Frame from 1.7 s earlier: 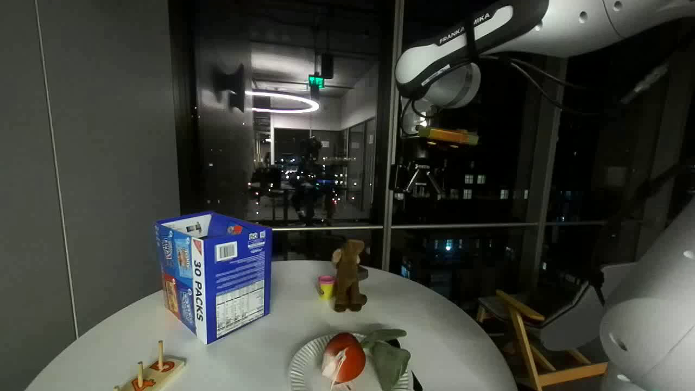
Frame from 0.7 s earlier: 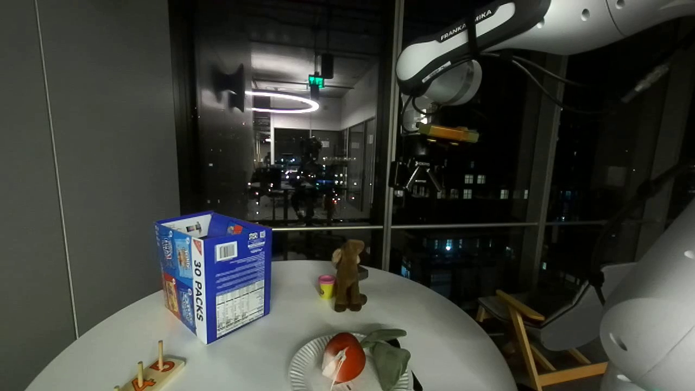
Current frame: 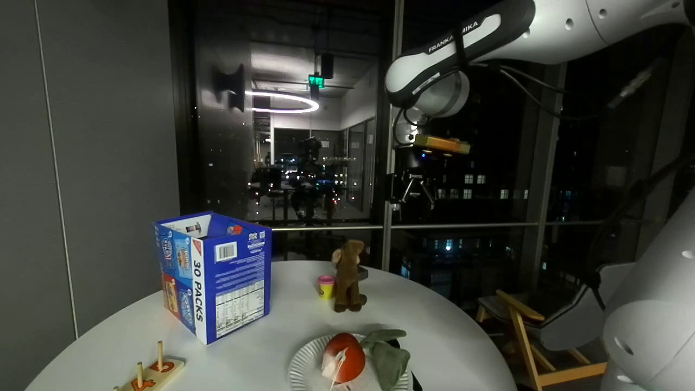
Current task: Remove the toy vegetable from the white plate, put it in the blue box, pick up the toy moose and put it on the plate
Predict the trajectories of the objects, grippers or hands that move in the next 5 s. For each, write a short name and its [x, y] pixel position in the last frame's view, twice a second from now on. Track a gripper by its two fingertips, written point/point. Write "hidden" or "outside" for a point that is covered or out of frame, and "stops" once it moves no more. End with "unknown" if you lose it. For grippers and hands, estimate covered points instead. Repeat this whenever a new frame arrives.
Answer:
red plush radish with green leaves: [365, 359] [365, 359] [365, 359] [365, 359] [366, 359] [367, 360] [369, 364] [369, 362] [361, 340] [347, 289] [326, 241]
gripper: [428, 220]/[401, 222] [404, 244]/[387, 249] [374, 272]/[362, 279] [373, 309]/[360, 319] [358, 323]/[345, 338] [363, 330]/[350, 346] [367, 341]/[355, 358] [365, 351]/[360, 360] [358, 338]/[356, 341] [344, 279]/[342, 281] [316, 222]/[314, 224]

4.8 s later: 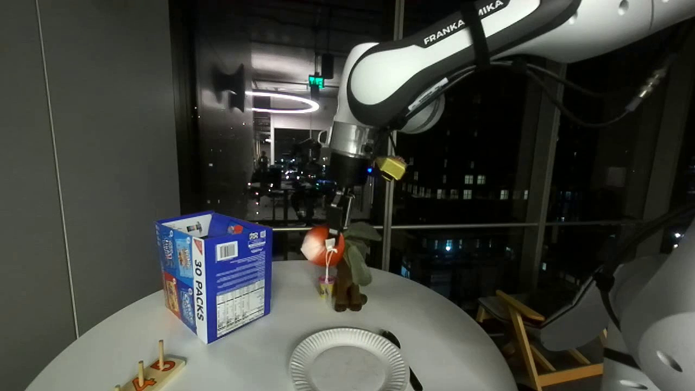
red plush radish with green leaves: [338, 250] [309, 228] [280, 206] [256, 194] [252, 219] [238, 243] [235, 248] stops
gripper: [335, 241]/[333, 244] [282, 191]/[279, 194] [262, 159]/[259, 163] [245, 191]/[242, 195] [248, 188]/[239, 199] [258, 176]/[248, 188] [311, 170]/[294, 185] [369, 190]/[355, 199] [371, 200]/[356, 209] [366, 214]/[352, 224] [342, 236]/[325, 249]

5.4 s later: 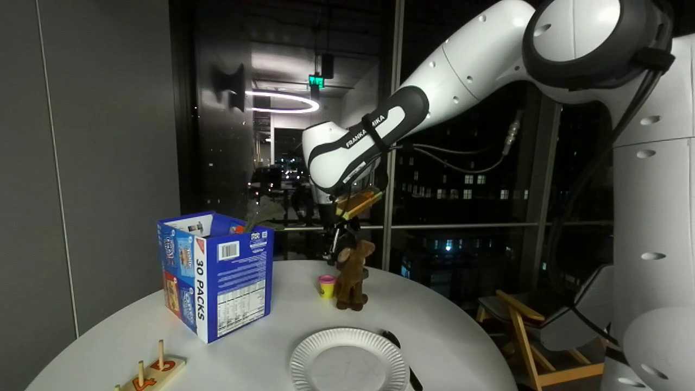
brown plush moose: [352, 276] [356, 276] [359, 278] [356, 276] [356, 275] [355, 276] [355, 275] [355, 273] [355, 271] [365, 293] [362, 316]
gripper: [353, 248]/[333, 264] [363, 246]/[342, 267] [379, 246]/[359, 269] [388, 243]/[369, 268] [382, 240]/[366, 265] [377, 247]/[369, 260] [375, 243]/[373, 248] [381, 223]/[378, 228] [376, 230]/[374, 234] [380, 247]/[381, 252] [373, 266]/[375, 270]

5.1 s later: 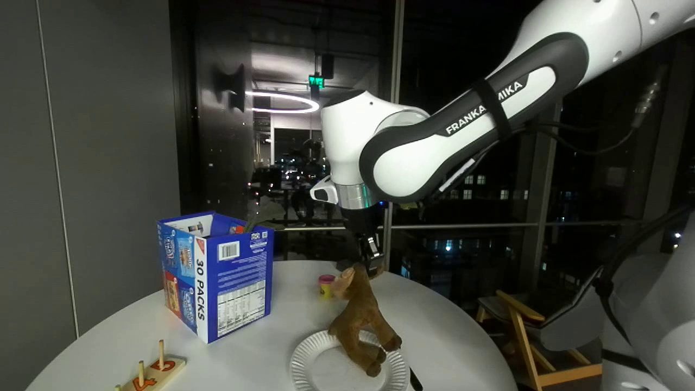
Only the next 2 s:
brown plush moose: [362, 319] [354, 336] stops
gripper: [370, 267]/[372, 272] [356, 275]/[363, 284] [355, 267]/[368, 285] [363, 256]/[366, 273] [361, 249]/[353, 261]

